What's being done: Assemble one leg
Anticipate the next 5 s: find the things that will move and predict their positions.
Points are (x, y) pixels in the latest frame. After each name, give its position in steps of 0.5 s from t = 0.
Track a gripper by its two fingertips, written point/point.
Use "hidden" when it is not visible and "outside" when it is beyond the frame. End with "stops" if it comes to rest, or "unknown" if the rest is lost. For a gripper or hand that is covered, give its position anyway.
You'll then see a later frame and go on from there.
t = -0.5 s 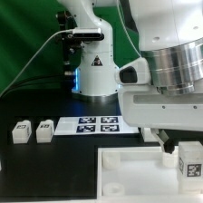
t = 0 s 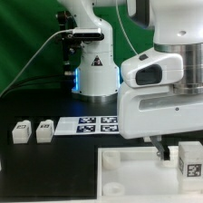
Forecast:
gripper: (169, 158)/outside (181, 156)/(201, 156) (193, 152)/outside (195, 151)/(201, 161) (183, 151)/outside (173, 157)/outside (174, 159)/outside (182, 157)/(201, 161) (191, 155)/(197, 163) (185, 155)/(201, 169) (172, 159)/outside

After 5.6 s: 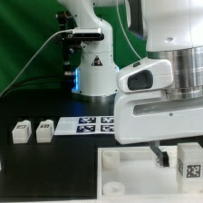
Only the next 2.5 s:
white table leg with tags: (191, 168) (190, 168) (190, 167) (188, 168) (186, 169) (186, 169)
white square tabletop: (151, 173) (152, 173) (151, 172) (149, 169) (147, 172) (147, 174)
gripper: (167, 165)/outside (179, 161)/(200, 162) (187, 156)/(197, 164) (190, 156)/(191, 165) (190, 155)/(187, 169) (194, 147)/(191, 167)

